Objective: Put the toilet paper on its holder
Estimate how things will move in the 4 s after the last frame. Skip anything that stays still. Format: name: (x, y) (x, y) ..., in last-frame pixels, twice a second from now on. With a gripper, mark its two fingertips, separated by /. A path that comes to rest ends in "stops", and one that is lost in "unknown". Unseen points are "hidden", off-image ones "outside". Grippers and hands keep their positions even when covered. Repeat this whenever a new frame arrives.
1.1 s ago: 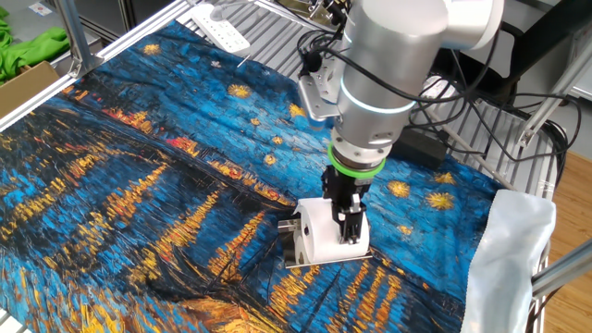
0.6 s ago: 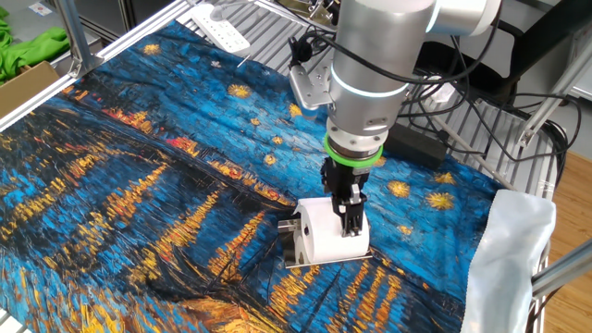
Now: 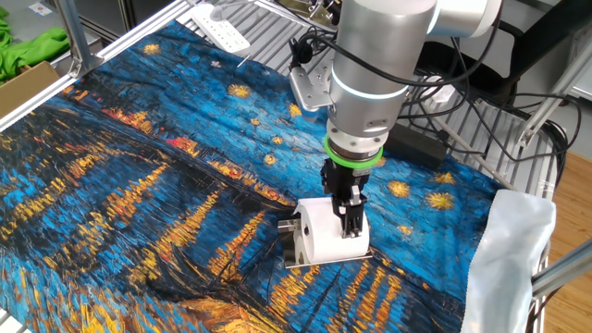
gripper: (349, 234)/(331, 192) (349, 235)/(331, 192) (349, 235)/(331, 193) (326, 231)/(308, 190) (281, 230)/(269, 204) (279, 229)/(268, 202) (274, 232)/(262, 206) (266, 232)/(250, 208) (259, 232)/(241, 208)

